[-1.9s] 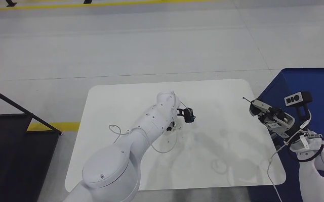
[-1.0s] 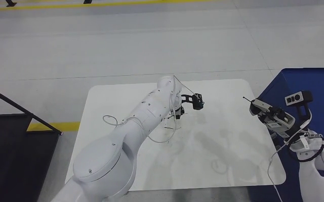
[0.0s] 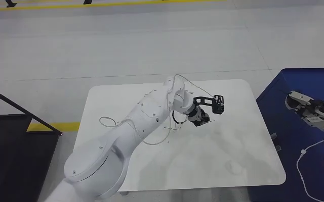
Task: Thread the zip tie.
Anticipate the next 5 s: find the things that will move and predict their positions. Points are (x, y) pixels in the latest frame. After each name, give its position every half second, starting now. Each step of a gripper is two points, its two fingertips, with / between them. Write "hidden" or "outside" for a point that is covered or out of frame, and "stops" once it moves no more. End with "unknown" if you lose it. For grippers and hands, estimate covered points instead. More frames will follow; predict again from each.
black zip tie: (206, 123) (221, 129) (237, 135) (249, 140) (242, 143) (236, 149) (234, 157) (236, 161) (236, 162) (231, 156) (230, 161)
black zip tie: (290, 95) (287, 101) (284, 106) (279, 112) (270, 120) (260, 130) (253, 141) (250, 144) (250, 145) (248, 148) (247, 149)
robot's left gripper: (205, 123)/(205, 123) (225, 140)/(225, 141) (249, 138)/(249, 138) (253, 141)/(253, 141) (242, 136)/(242, 136) (240, 149)/(240, 149) (237, 151)/(237, 151) (240, 158)/(241, 158) (241, 158)/(241, 158) (233, 152)/(234, 152) (234, 160)/(235, 160)
robot's right gripper: (289, 92)/(288, 93) (293, 92)/(293, 92) (285, 104)/(284, 104) (279, 108)/(279, 108) (265, 121)/(265, 121) (257, 129)/(257, 129) (251, 137)/(251, 137) (245, 144)/(245, 144) (245, 144)/(245, 144) stops

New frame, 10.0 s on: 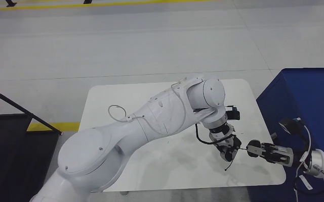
black zip tie: (232, 162) (232, 161) (232, 160) (232, 160) (232, 158) (231, 154) (233, 155) (221, 165) (216, 178) stops
black zip tie: (249, 150) (249, 150) (249, 150) (249, 150) (248, 149) (249, 149) (248, 149) (247, 148) (251, 142) (258, 133) (259, 132)
robot's left gripper: (235, 159)/(235, 159) (234, 159)/(234, 159) (236, 159)/(236, 159) (235, 157)/(235, 157) (235, 155)/(236, 155) (234, 152)/(234, 152) (236, 152)/(237, 152) (219, 146)/(256, 147) (216, 149)/(257, 150) (209, 132)/(246, 132) (204, 131)/(236, 154)
robot's right gripper: (246, 148)/(246, 148) (246, 148)/(246, 148) (246, 148)/(246, 148) (246, 148)/(246, 148) (244, 147)/(244, 147) (245, 147)/(245, 147) (244, 147)/(244, 147) (244, 146)/(244, 146) (244, 145)/(244, 145) (256, 130)/(256, 130) (256, 130)/(256, 130)

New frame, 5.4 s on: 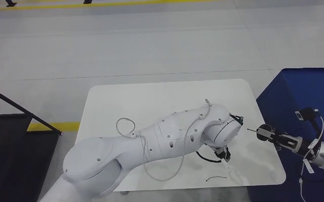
black zip tie: (259, 132) (265, 127) stops
robot's left gripper: (203, 137)/(231, 164) (199, 140)/(224, 168) (210, 150)/(233, 182) (206, 144)/(233, 172) (196, 120)/(226, 139) (193, 117)/(223, 135) (199, 136)/(233, 134) (205, 148)/(241, 152) (198, 156)/(230, 174) (205, 158)/(227, 190) (202, 163)/(222, 195)
robot's right gripper: (256, 130)/(256, 130) (262, 125)/(262, 125) stops

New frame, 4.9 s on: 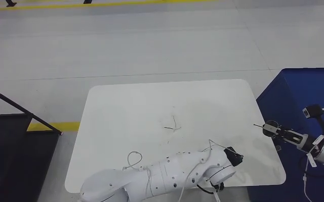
black zip tie: (265, 127) (265, 127) (265, 127) (265, 127) (267, 129) (271, 132) (277, 135) (284, 135) stops
robot's left gripper: (203, 162)/(223, 194) (206, 175)/(212, 187) (209, 181)/(210, 183) (207, 179)/(209, 184) (210, 179)/(210, 179) (217, 167)/(217, 167) (218, 151)/(219, 151) (219, 150)/(219, 150) (213, 141)/(213, 142) (201, 143)/(201, 144) (202, 132)/(223, 151)
robot's right gripper: (262, 125)/(262, 126) (262, 125)/(262, 126) (262, 125)/(262, 126) (262, 125)/(262, 126) (262, 125)/(262, 126) (262, 125)/(262, 126) (278, 135)/(278, 135) (281, 133)/(281, 133) stops

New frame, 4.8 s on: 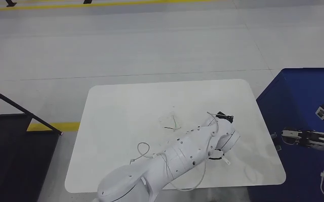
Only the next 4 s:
robot's left gripper: (203, 138)/(216, 148) (207, 132)/(234, 154) (215, 133)/(252, 143) (219, 154)/(252, 148) (221, 146)/(239, 116) (235, 158)/(248, 123) (225, 152)/(224, 117) (237, 161)/(233, 123) (235, 160)/(215, 126)

